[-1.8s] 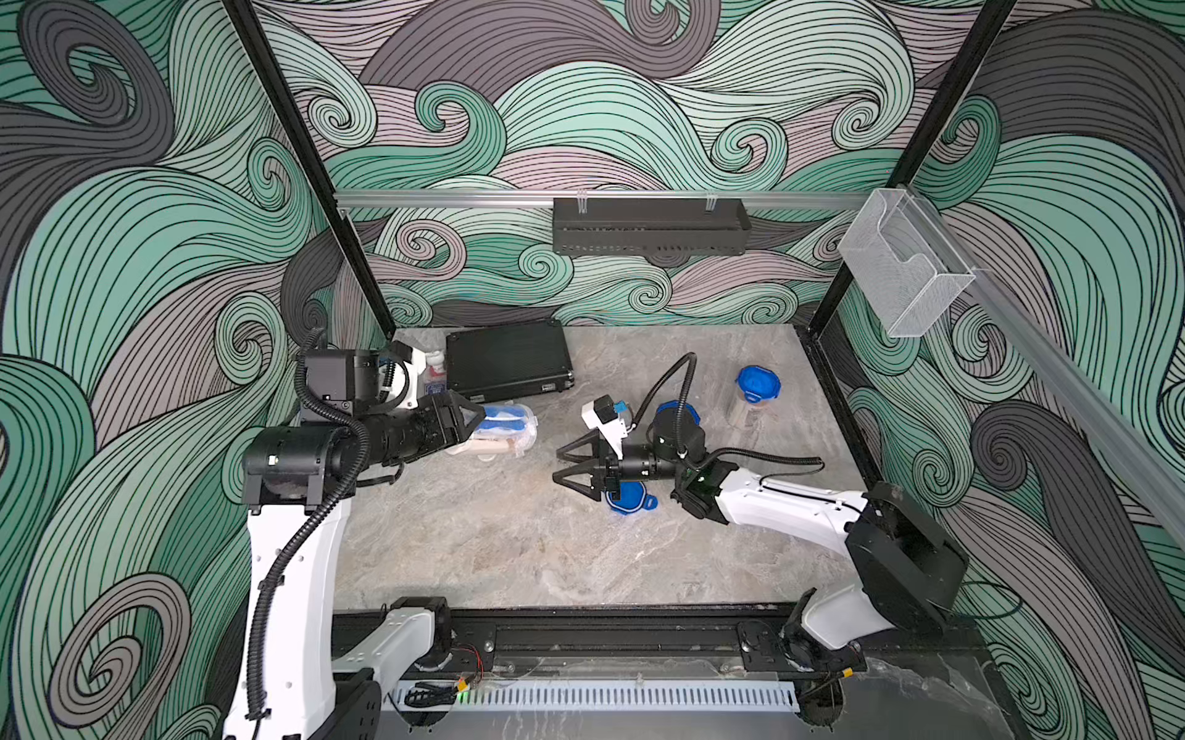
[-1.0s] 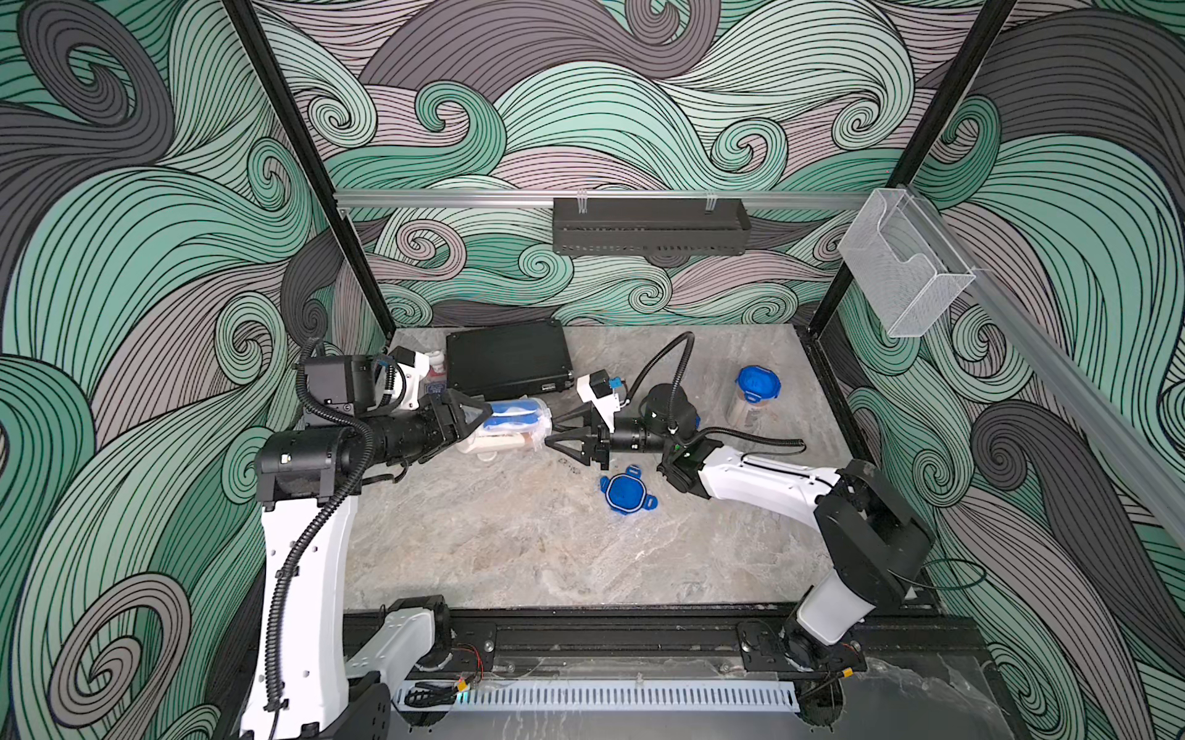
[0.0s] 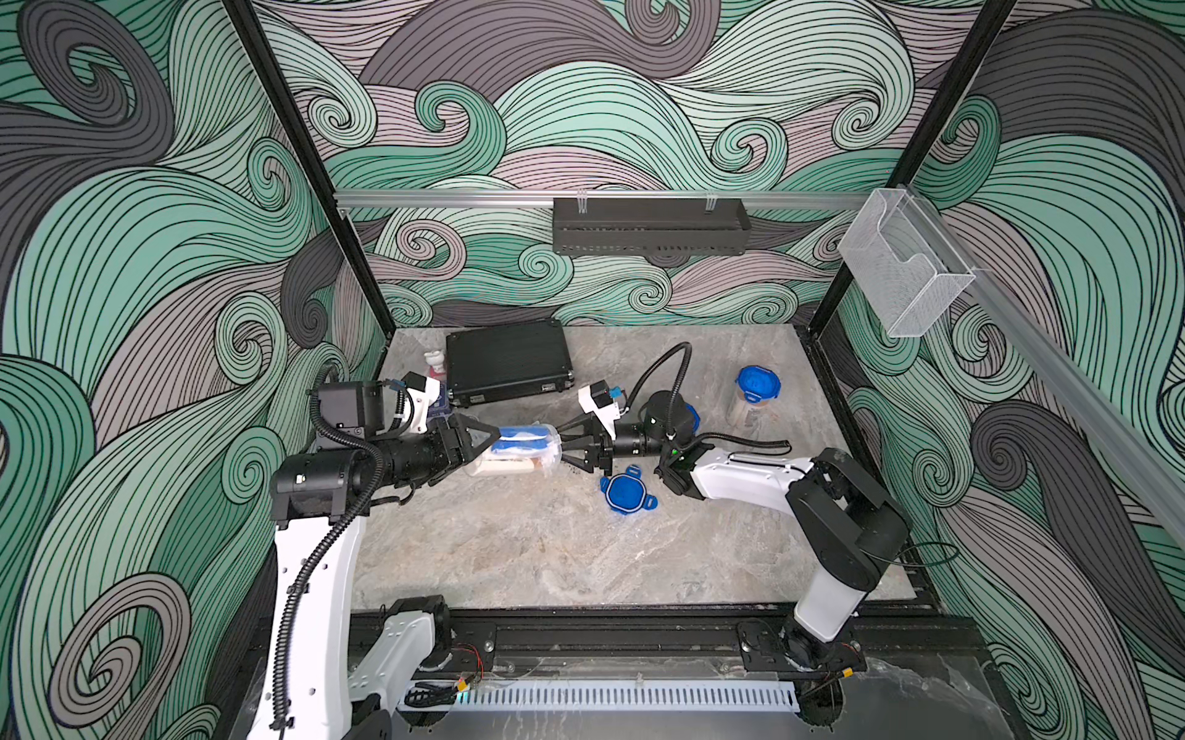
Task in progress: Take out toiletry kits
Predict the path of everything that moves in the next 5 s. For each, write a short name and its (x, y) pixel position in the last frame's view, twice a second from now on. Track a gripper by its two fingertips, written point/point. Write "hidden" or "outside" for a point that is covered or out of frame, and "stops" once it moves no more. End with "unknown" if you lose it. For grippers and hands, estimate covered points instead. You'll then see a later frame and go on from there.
clear open container: (518, 448) (499, 451) (480, 454) (476, 452) (477, 447) (478, 443) (498, 457) (523, 459) (518, 470) (527, 475) (552, 474)
white bottle with yellow cap: (509, 464) (492, 467) (474, 469) hidden hidden hidden hidden hidden hidden hidden hidden
green-labelled bottle with yellow cap: hidden hidden hidden hidden hidden hidden hidden hidden (507, 466) (522, 464) (546, 461)
blue toothbrush packet: (522, 440) (503, 445) (483, 449) (482, 447) (485, 444) (488, 441) (504, 457) (527, 458) (528, 473) (540, 480) (563, 479)
robot's left gripper: (474, 451)/(498, 434) (471, 447)/(494, 430) (434, 452)/(465, 435) (456, 443)/(494, 438) (434, 446)/(474, 441) (431, 432)/(471, 426) (453, 444)/(490, 439) (482, 444)/(514, 448) (481, 455)/(510, 478) (481, 471)/(509, 503) (512, 453)/(533, 487)
robot's right gripper: (548, 453)/(548, 436) (544, 446)/(544, 444) (540, 446)/(540, 444) (550, 454)/(556, 440) (564, 465)/(570, 451) (563, 472)/(570, 457) (562, 478)/(568, 460) (568, 487)/(572, 460) (571, 489)/(576, 458) (574, 502)/(574, 474) (629, 528)/(630, 494)

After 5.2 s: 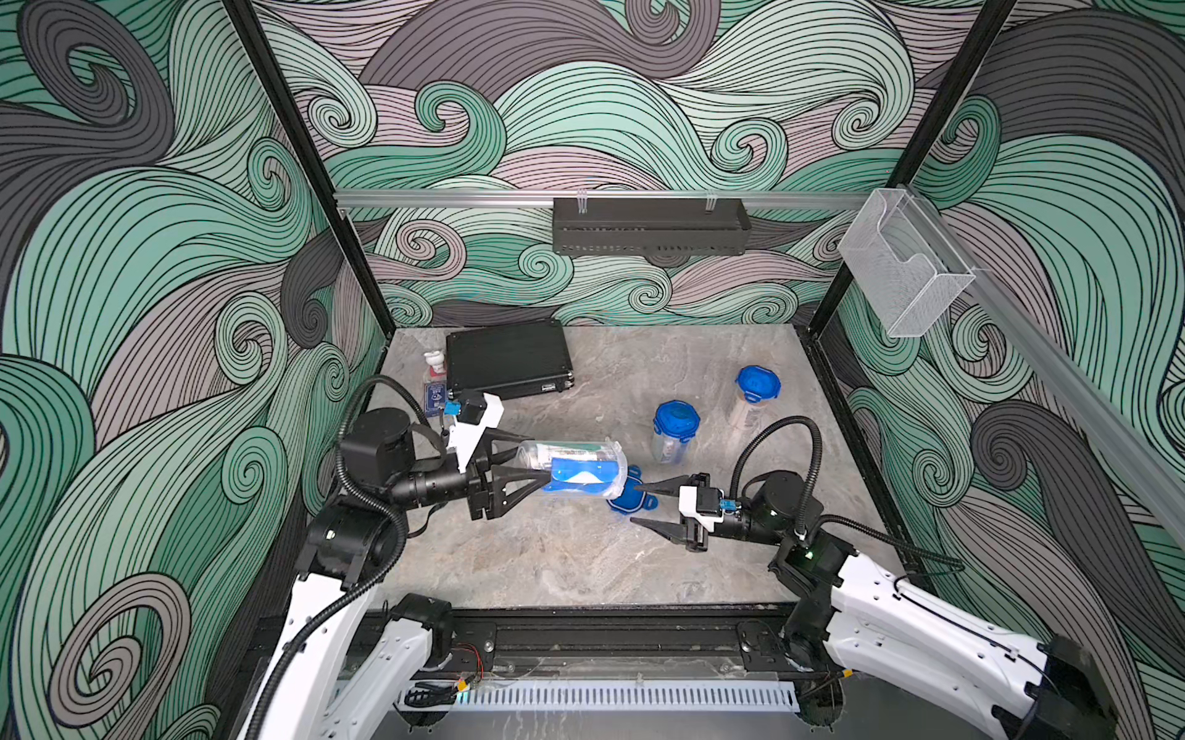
clear open container: (572, 468) (583, 473) (583, 474) (576, 472) (568, 468) (552, 458) (534, 450) (533, 450) (547, 451) stops
blue toothbrush packet: (581, 475) (591, 482) (589, 481) (582, 480) (575, 477) (560, 463) (544, 451) (544, 451) (555, 454) stops
robot's left gripper: (535, 444)/(548, 474) (547, 443)/(550, 473) (547, 442)/(550, 471) (543, 437)/(548, 465) (540, 433)/(547, 461) (511, 418)/(529, 439) (500, 422)/(523, 439) (499, 423)/(522, 441) (509, 425)/(527, 443) (519, 418)/(531, 434) (516, 413)/(529, 430)
robot's right gripper: (630, 518)/(633, 487) (634, 497)/(640, 464) (622, 511)/(624, 464) (611, 488)/(613, 464) (606, 473)/(606, 470) (585, 475)/(585, 473) (573, 495)/(577, 454) (559, 489)/(562, 459) (580, 475)/(584, 446) (590, 488)/(592, 448) (579, 468)/(580, 466)

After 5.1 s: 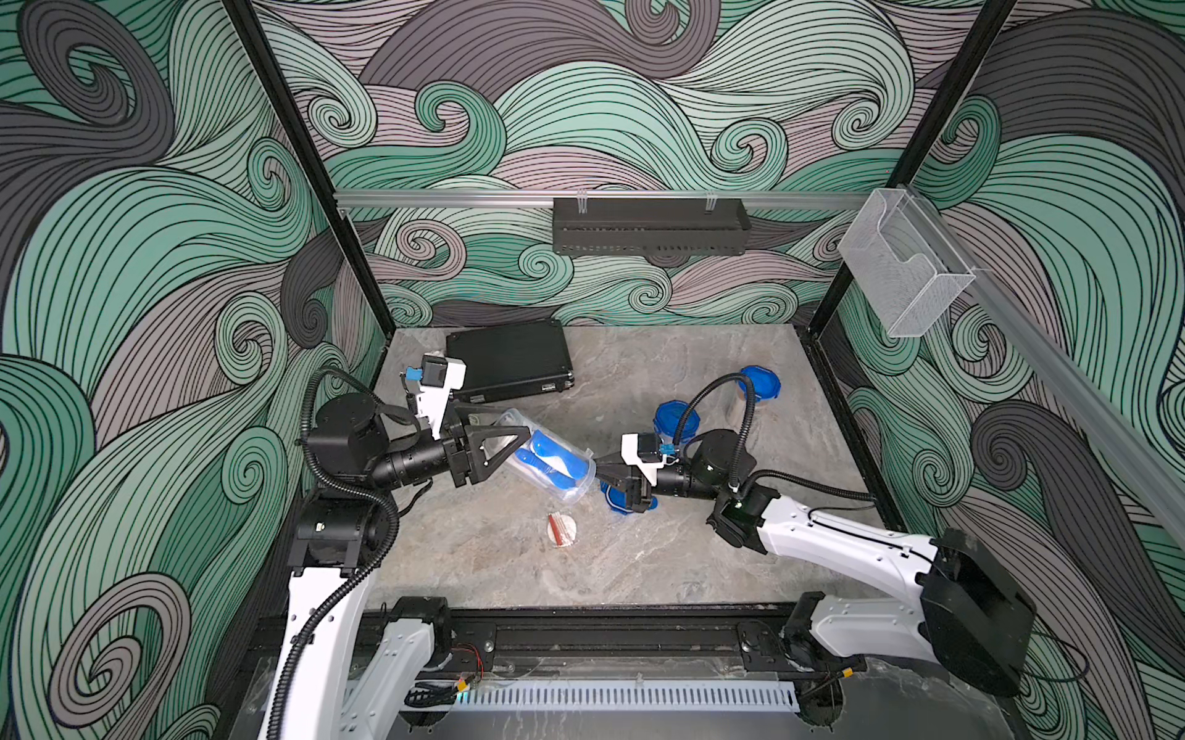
clear open container: (546, 455) (535, 453) (519, 450) (481, 455) (454, 451) (481, 446) (514, 443) stops
white bottle with yellow cap: hidden hidden (526, 474) (518, 496) stops
blue toothbrush packet: (552, 461) (551, 461) (546, 461) (507, 474) (482, 468) (478, 466) hidden (478, 466) (478, 466) (478, 466) hidden
robot's left gripper: (514, 413)/(528, 430) (503, 415)/(522, 429) (485, 411)/(511, 423) (452, 433)/(485, 437) (419, 425)/(457, 427) (442, 407)/(478, 414) (495, 446)/(519, 451) (503, 451)/(527, 447) (487, 431)/(525, 425) (434, 416)/(484, 409) (463, 448)/(505, 442)
robot's right gripper: (578, 468)/(578, 466) (572, 466)/(572, 464) (565, 471)/(565, 469) (513, 457)/(516, 449) (532, 448)/(543, 432) (555, 447)/(568, 425) (625, 460)/(647, 430) (645, 479)/(671, 450) (646, 482)/(675, 453) (663, 449)/(706, 428) (662, 412)/(704, 396)

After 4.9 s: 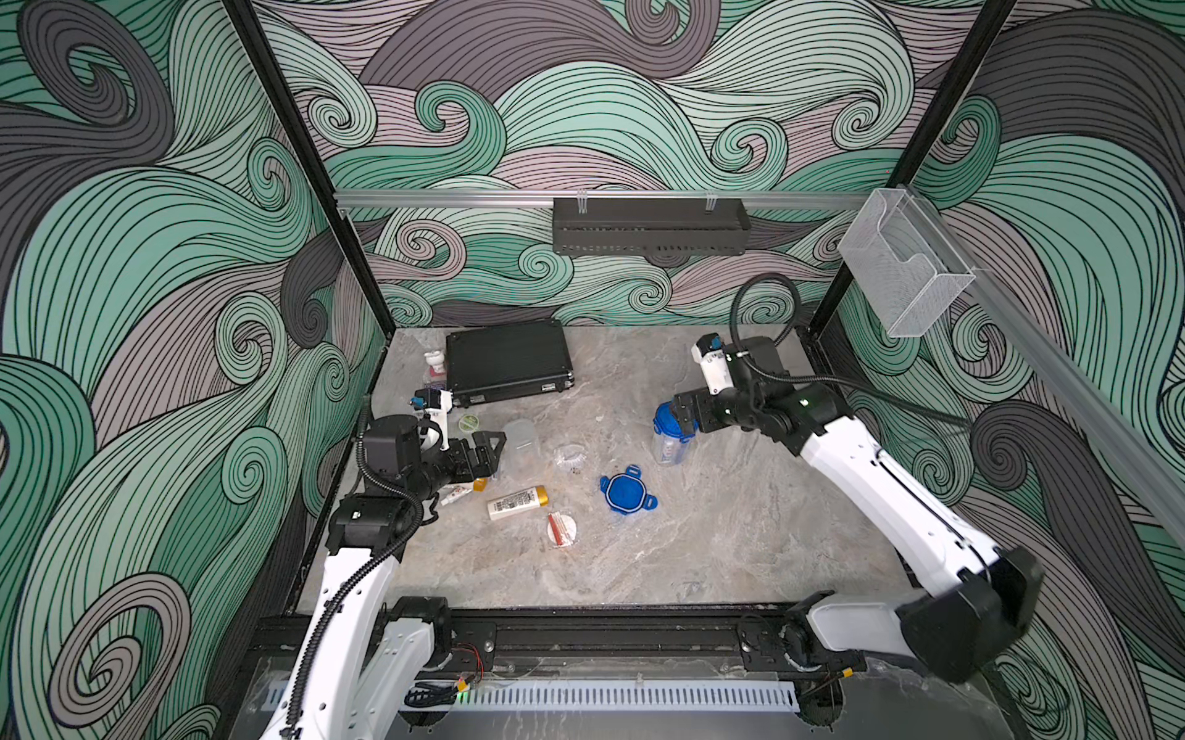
clear container with blue lid: (674, 431) (674, 433) (674, 433) (674, 435) (674, 436) (670, 438) (673, 464) (637, 475) (593, 478) (605, 482) (618, 485)
blue clip lid: (628, 492) (628, 492) (628, 492) (628, 492) (628, 492) (628, 492) (628, 492) (593, 497) (552, 500) stops
round white and red soap: (561, 529) (561, 529) (561, 529) (561, 529) (561, 529) (561, 529) (561, 529) (553, 536) (543, 545) stops
robot's left gripper: (460, 442)/(503, 436) (466, 449)/(506, 445) (469, 450)/(509, 446) (470, 450)/(510, 446) (471, 451)/(511, 448) (472, 453)/(512, 450) (472, 454)/(512, 450) (473, 454)/(513, 452) (474, 455)/(514, 453) (475, 457)/(515, 455) (486, 460)/(524, 459)
robot's right gripper: (670, 410)/(715, 397) (666, 422)/(696, 392) (670, 424)/(689, 389) (666, 437)/(682, 403) (668, 449)/(681, 415) (663, 447)/(676, 416) (671, 477)/(688, 445) (644, 482)/(661, 450) (583, 489)/(599, 455) (605, 498)/(622, 463) (605, 502)/(626, 461)

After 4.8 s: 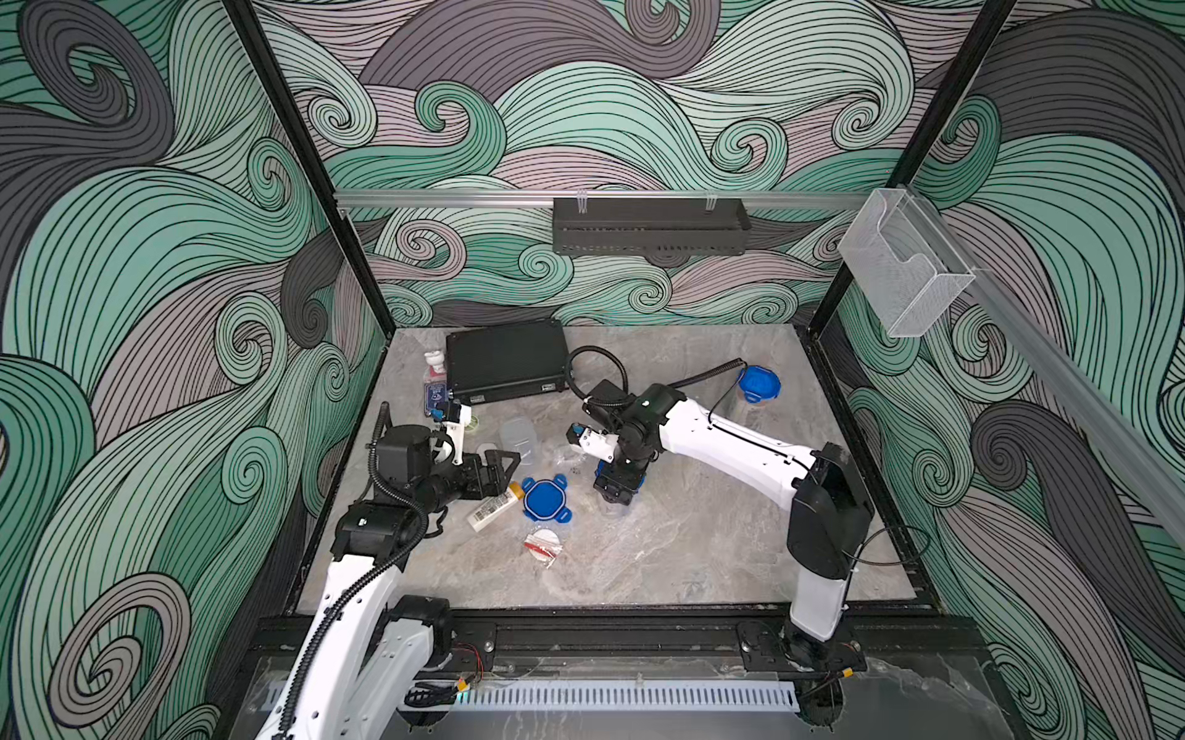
robot's left gripper: (481, 458)/(519, 457) (499, 456)/(530, 453) (602, 445)/(603, 444) (636, 453)/(638, 451) (633, 462)/(635, 460) (634, 467)/(635, 465) stops
robot's right gripper: (609, 499)/(627, 463) (613, 494)/(636, 454) (668, 468)/(704, 447) (674, 459)/(710, 444) (674, 458)/(710, 443) (674, 460)/(710, 445) (676, 455)/(712, 442) (673, 462)/(706, 453) (640, 499)/(653, 492) (622, 503)/(634, 495) (614, 502)/(627, 496)

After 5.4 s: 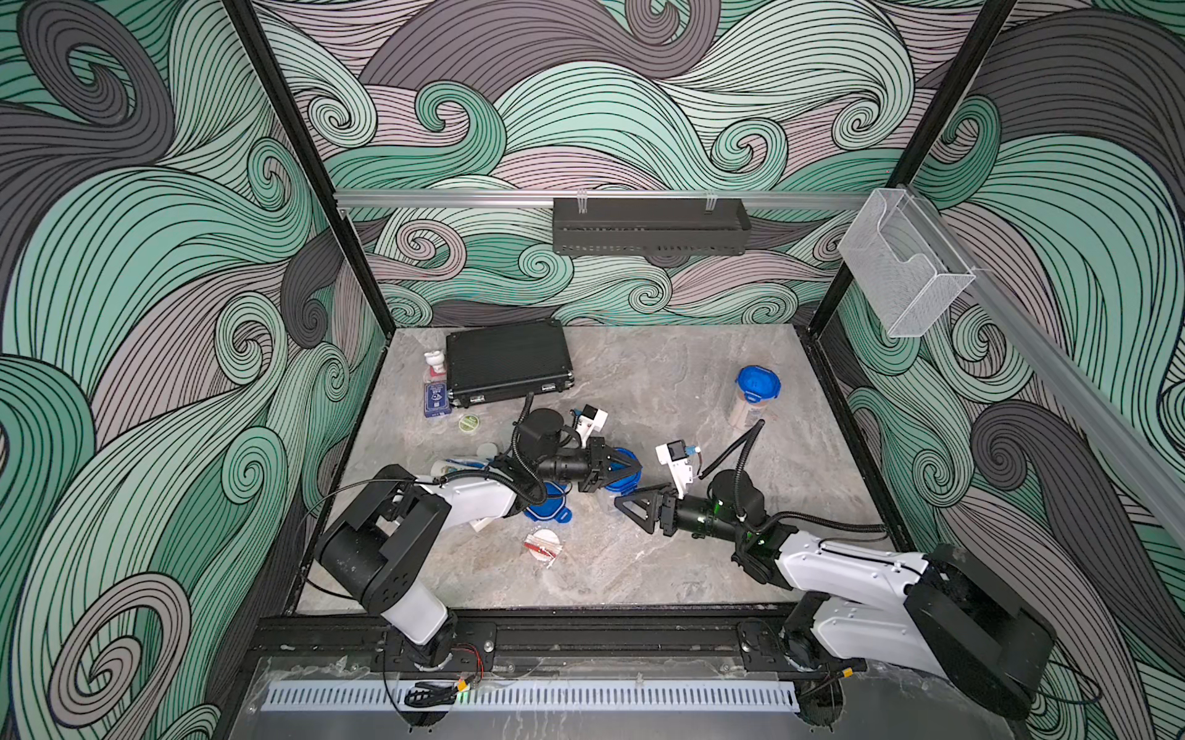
robot's left gripper: (636, 471)/(637, 470) (636, 470)/(638, 469) (639, 469)/(640, 468) (640, 472)/(641, 471) (643, 474)/(644, 473) (646, 467)/(647, 466) (625, 453)/(640, 448) (581, 518)/(589, 517) (607, 518)/(610, 517) (611, 495)/(615, 494) (597, 487)/(604, 485)
robot's right gripper: (615, 502)/(627, 495) (618, 506)/(628, 499) (617, 513)/(626, 502) (617, 519)/(624, 504) (621, 533)/(620, 509) (634, 536)/(633, 500) (660, 488)/(669, 471) (656, 448)/(675, 450) (635, 470)/(653, 469) (638, 488)/(656, 486) (635, 493)/(651, 490)

